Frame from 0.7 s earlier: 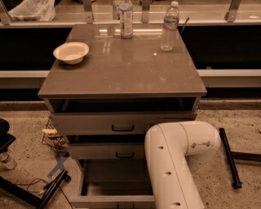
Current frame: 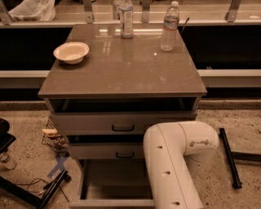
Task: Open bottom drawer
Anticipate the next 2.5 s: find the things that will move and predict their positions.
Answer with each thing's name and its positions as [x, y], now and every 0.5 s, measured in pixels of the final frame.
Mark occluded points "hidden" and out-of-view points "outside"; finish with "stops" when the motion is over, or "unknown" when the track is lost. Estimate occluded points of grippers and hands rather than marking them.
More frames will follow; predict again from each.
gray drawer with black handle: [123, 188] [123, 192] [123, 196] stops

